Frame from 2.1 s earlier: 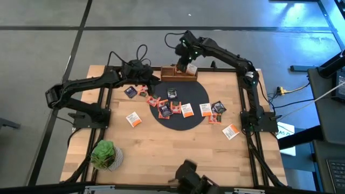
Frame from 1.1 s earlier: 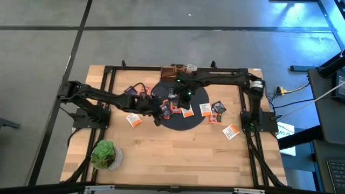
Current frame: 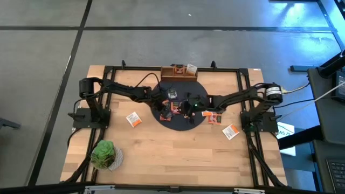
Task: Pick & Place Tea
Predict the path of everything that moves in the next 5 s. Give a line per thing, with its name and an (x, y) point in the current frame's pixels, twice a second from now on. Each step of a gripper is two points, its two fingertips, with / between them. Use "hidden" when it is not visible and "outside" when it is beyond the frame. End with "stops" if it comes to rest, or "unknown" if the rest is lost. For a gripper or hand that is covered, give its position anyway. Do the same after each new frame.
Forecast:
black tea packet: (167, 113) (168, 115) (168, 115) (168, 115) (168, 115) (168, 115) (168, 115) (168, 112) (174, 99) (171, 88) (169, 77)
red tea packet: (165, 115) (165, 117) (165, 117) (165, 117) (165, 117) (165, 117) (166, 118) (165, 116) (165, 123) stops
robot's left gripper: (165, 111)/(166, 113) (165, 113)/(167, 114) (165, 113)/(167, 114) (165, 113)/(167, 114) (165, 113)/(167, 114) (165, 113)/(167, 114) (166, 114)/(168, 115) (167, 113)/(169, 114) (166, 98)/(167, 99) (163, 90)/(164, 92) (160, 93)/(162, 95)
robot's right gripper: (177, 111)/(177, 109) (177, 114)/(176, 111) (176, 115)/(175, 108) (176, 120)/(174, 115) (174, 118)/(172, 114) (173, 117)/(172, 114) (173, 118)/(172, 117) (175, 114)/(175, 114) (178, 94)/(178, 94) (172, 75)/(172, 75) (171, 65)/(171, 65)

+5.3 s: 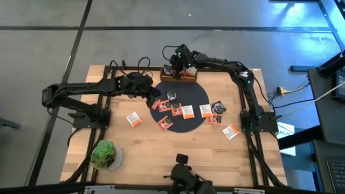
robot's left gripper: (160, 92)/(161, 94) (160, 92)/(161, 94) (160, 92)/(161, 94) (159, 102)/(160, 104) (159, 122)/(161, 124) (161, 126)/(163, 128) stops
robot's right gripper: (172, 67)/(172, 67) (171, 65)/(171, 65) (171, 64)/(172, 61) (172, 85)/(172, 82) (172, 113)/(173, 111) (173, 121)/(174, 119) (171, 122)/(172, 119) (170, 119)/(171, 117) (168, 114)/(170, 112) (168, 120)/(170, 118) (169, 119)/(169, 119)

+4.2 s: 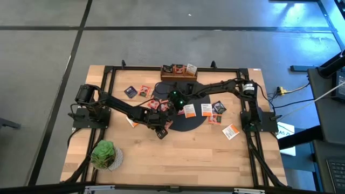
red tea packet: (165, 122) (166, 121) (166, 120) (170, 103) (175, 86) (179, 69) stops
robot's left gripper: (162, 126)/(164, 129) (163, 126)/(164, 128) (162, 122)/(163, 124) (162, 103)/(164, 106) (159, 97)/(161, 99) (159, 95)/(160, 98) (159, 96)/(161, 98) (159, 96)/(161, 98) (159, 96)/(161, 98) (166, 97)/(167, 100) (176, 110)/(177, 113)
robot's right gripper: (168, 116)/(170, 114) (168, 121)/(169, 119) (169, 116)/(169, 115) (175, 68)/(175, 68) (185, 63)/(185, 63) (184, 67)/(184, 67) (184, 65)/(184, 65) (183, 64)/(183, 63) (182, 64)/(183, 62) (179, 90)/(179, 88) (185, 99)/(185, 97)

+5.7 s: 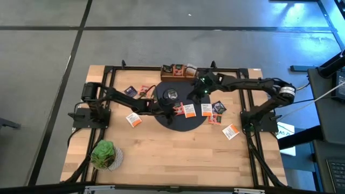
red tea packet: (178, 109) (180, 109) (180, 110) (180, 109) (179, 96) (178, 79) (177, 70) stops
robot's left gripper: (176, 111)/(178, 113) (176, 113)/(177, 115) (175, 113)/(177, 116) (175, 114)/(176, 116) (175, 113)/(176, 116) (177, 101)/(178, 104) (172, 94)/(173, 96) (171, 93)/(172, 95) (171, 93)/(172, 96) (163, 101)/(164, 104) (161, 111)/(163, 114)
robot's right gripper: (187, 99)/(188, 96) (182, 103)/(185, 99) (180, 105)/(183, 103) (179, 104)/(180, 103) (180, 103)/(181, 103) (177, 73)/(177, 73) (179, 64)/(179, 64) (181, 64)/(181, 64) (182, 64)/(183, 61) (173, 87)/(174, 84) (173, 99)/(175, 96)

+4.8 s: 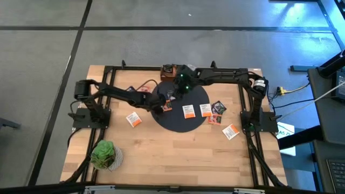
red tea packet: (165, 106) (167, 106) (168, 106) (167, 106) (169, 100) (178, 70) (179, 67) (180, 70) stops
robot's left gripper: (161, 109)/(163, 111) (163, 111)/(164, 113) (163, 111)/(165, 114) (163, 111)/(165, 114) (163, 111)/(165, 113) (165, 101)/(166, 104) (163, 99)/(165, 101) (164, 99)/(165, 101) (164, 99)/(165, 101) (165, 97)/(167, 100) (169, 101)/(171, 103)
robot's right gripper: (173, 96)/(175, 94) (172, 102)/(175, 100) (171, 105)/(174, 102) (170, 108)/(172, 106) (171, 104)/(172, 104) (184, 71)/(184, 71) (186, 65)/(186, 65) (186, 71)/(186, 71) (188, 68)/(188, 66) (182, 77)/(184, 74) (177, 88)/(179, 86)

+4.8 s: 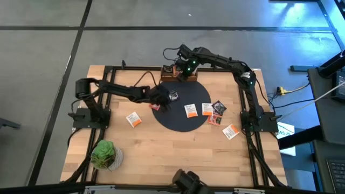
black tea packet: (173, 95) (173, 95) (174, 95) (175, 95) (175, 95) (175, 95) (175, 95) (175, 95) (175, 95) (174, 94) (170, 85)
robot's right gripper: (179, 83)/(181, 81) (174, 89)/(175, 87) (175, 91)/(177, 88) (174, 95)/(176, 93) (175, 95)/(176, 94) (177, 92)/(177, 92) (178, 90)/(180, 88) (174, 92)/(177, 88) (175, 93)/(177, 91) (176, 92)/(176, 92) (173, 85)/(173, 85)

